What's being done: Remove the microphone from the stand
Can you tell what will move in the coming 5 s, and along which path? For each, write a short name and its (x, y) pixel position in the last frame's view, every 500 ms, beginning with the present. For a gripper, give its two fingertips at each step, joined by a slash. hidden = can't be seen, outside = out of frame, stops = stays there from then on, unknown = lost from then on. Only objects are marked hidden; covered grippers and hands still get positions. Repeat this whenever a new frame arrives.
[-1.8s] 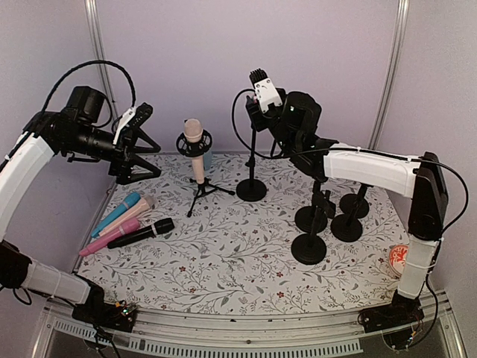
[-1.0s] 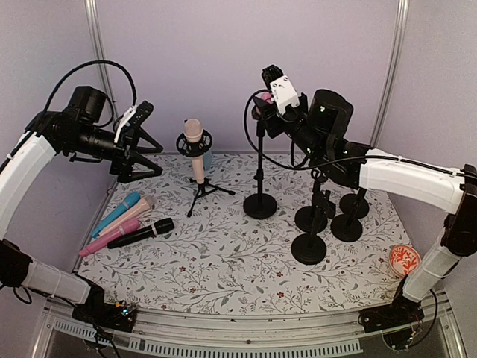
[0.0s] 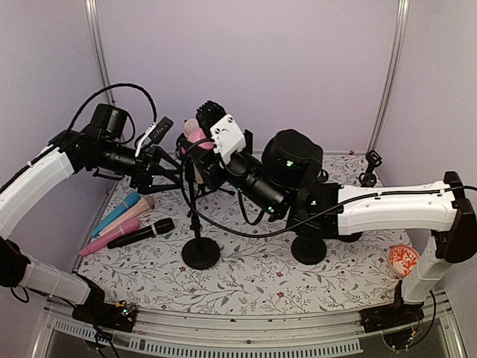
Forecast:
pink microphone: (198, 142) (170, 151) (170, 149) (172, 146) (180, 161) (206, 170) (243, 150) (263, 136) (254, 141) (224, 134) (181, 140)
black round-base microphone stand: (197, 216) (195, 223) (187, 222) (179, 222) (176, 224) (170, 223) (181, 223) (193, 221) (201, 224) stops
robot's left gripper: (183, 171)/(182, 185) (176, 176)/(178, 188) (176, 184)/(178, 191) (177, 177)/(177, 180) (176, 180)/(177, 183) (178, 181)/(178, 185) (175, 180)/(176, 183) (192, 176)/(190, 181) (202, 186)/(199, 202) (172, 158)/(171, 196) (151, 137)/(152, 166)
robot's right gripper: (181, 140)/(198, 125) (155, 147)/(171, 132) (153, 145)/(171, 130) (152, 140)/(171, 125) (163, 158)/(181, 143) (189, 179)/(209, 161) (266, 114)/(292, 103) (249, 130)/(275, 120) (242, 137)/(268, 127) (218, 122)/(241, 112) (155, 139)/(175, 128)

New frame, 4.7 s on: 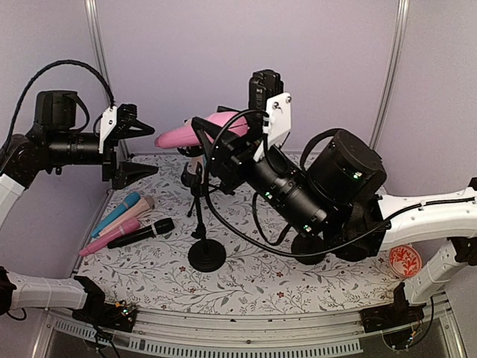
pink microphone: (205, 130) (159, 148) (146, 169) (138, 222) (135, 245) stops
black round-base microphone stand: (202, 226) (202, 226) (202, 226) (202, 226) (202, 226) (202, 226) (202, 226) (202, 226) (198, 222) (198, 218) (217, 204)
robot's left gripper: (153, 131)/(157, 169) (154, 159)/(153, 174) (143, 176)/(144, 187) (131, 241)/(132, 250) (131, 244)/(133, 254) (132, 236)/(136, 252) (148, 199)/(150, 218) (185, 195)/(182, 213) (199, 187)/(195, 204) (199, 183)/(200, 189) (216, 167)/(219, 171)
robot's right gripper: (193, 121)/(215, 112) (141, 146)/(159, 136) (156, 167)/(186, 150) (224, 193)/(246, 188) (251, 223)/(267, 224) (210, 233)/(223, 239) (196, 237)/(207, 244) (201, 229)/(210, 237) (199, 214)/(206, 221) (219, 215)/(228, 222) (226, 212)/(235, 219)

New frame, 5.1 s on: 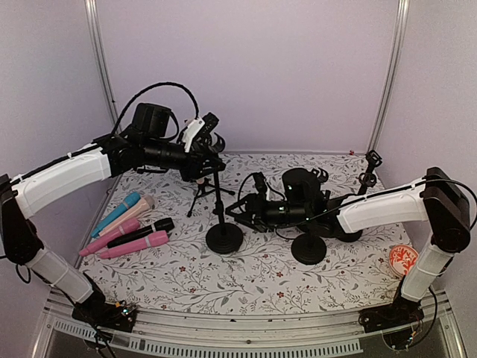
black round-base microphone stand: (221, 202) (230, 207) stops
robot's left gripper: (221, 162)/(224, 166) (228, 158)/(236, 171) (226, 161)/(233, 174) (225, 162)/(231, 174) (222, 158)/(229, 172) (224, 161)/(228, 175) (228, 158)/(233, 170) (228, 161)/(232, 174) (213, 153)/(217, 167) (204, 163)/(206, 177) (180, 171)/(179, 183)
robot's right gripper: (226, 212)/(235, 219) (222, 211)/(230, 219) (222, 223)/(231, 232) (215, 217)/(219, 224) (218, 214)/(220, 218) (220, 217)/(222, 219) (220, 217)/(222, 219) (222, 218)/(225, 219) (228, 214)/(247, 212) (235, 216)/(251, 212) (231, 207)/(243, 205)

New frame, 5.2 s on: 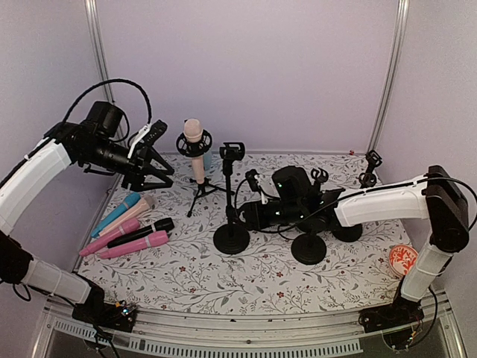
black round-base microphone stand: (231, 206) (231, 206) (229, 206) (230, 206) (237, 205) (234, 205) (232, 213) (233, 222) (233, 220) (234, 217) (241, 204)
robot's left gripper: (173, 172)/(171, 184) (169, 176)/(167, 188) (169, 178)/(167, 190) (170, 180)/(168, 192) (170, 183)/(168, 193) (169, 184)/(168, 194) (167, 183)/(166, 194) (166, 182)/(165, 193) (165, 183)/(163, 194) stops
robot's right gripper: (231, 218)/(243, 215) (228, 217)/(236, 215) (230, 217)/(233, 216) (228, 217)/(231, 215) (241, 213)/(244, 211) (245, 225)/(250, 216) (237, 221)/(256, 208) (233, 222)/(247, 222) (217, 189)/(243, 183) (223, 188)/(242, 178) (250, 172)/(260, 166)

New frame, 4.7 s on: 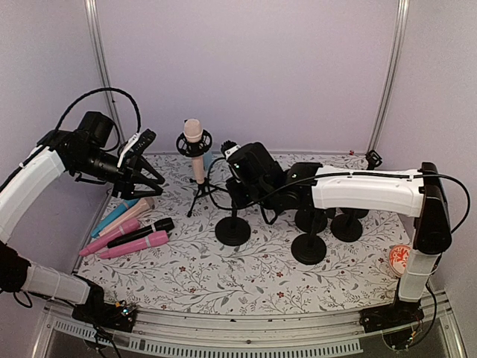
black round-base microphone stand: (234, 216) (250, 196) (273, 189) stops
beige microphone: (195, 148) (195, 148) (195, 148) (195, 148) (195, 148) (195, 148) (193, 149) (194, 157) (201, 161) (200, 165) (198, 171)
black tripod stand with shock mount: (201, 170) (201, 170) (201, 170) (201, 170) (201, 170) (201, 170) (198, 168) (198, 171) (212, 178) (211, 181) (208, 186)
robot's left gripper: (163, 181)/(161, 192) (163, 180)/(161, 190) (162, 178)/(161, 189) (158, 174)/(157, 184) (153, 172)/(153, 181) (153, 172)/(153, 181) (151, 171)/(151, 180) (156, 168)/(156, 178) (169, 162)/(168, 177) (179, 139)/(180, 158) (195, 142)/(196, 161)
robot's right gripper: (233, 183)/(245, 176) (268, 160)/(276, 154) (276, 131)/(283, 125) (247, 106)/(273, 89) (203, 130)/(223, 125) (207, 140)/(219, 142) (206, 144)/(208, 145) (208, 156)/(210, 157) (213, 151)/(215, 152) (212, 161)/(213, 163) (210, 165)/(211, 167)

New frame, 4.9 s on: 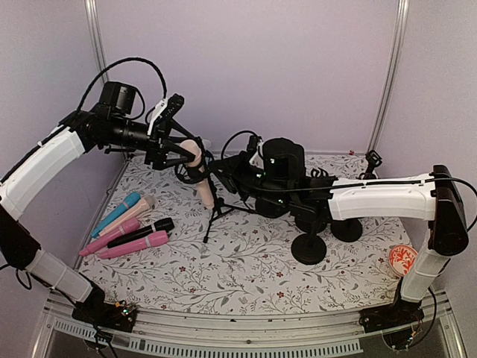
beige microphone: (198, 172) (198, 169) (187, 144) (153, 120) (136, 158) (143, 215) (140, 251) (126, 263) (128, 256) stops
robot's left gripper: (193, 139)/(194, 158) (199, 145)/(199, 157) (189, 112)/(187, 126) (146, 79)/(145, 99) (135, 144)/(140, 158) (158, 189)/(158, 203) (163, 237)/(162, 249) (154, 254)/(156, 266) (157, 240)/(160, 258) (155, 217)/(157, 246) (141, 191)/(148, 217)
robot's right gripper: (209, 165)/(211, 168) (211, 165)/(212, 167) (213, 165)/(215, 167) (220, 165)/(221, 167) (220, 153)/(232, 164) (240, 158)/(255, 170) (245, 170)/(261, 181) (232, 194)/(245, 202) (213, 189)/(224, 196) (214, 188)/(222, 195) (213, 187)/(217, 190)

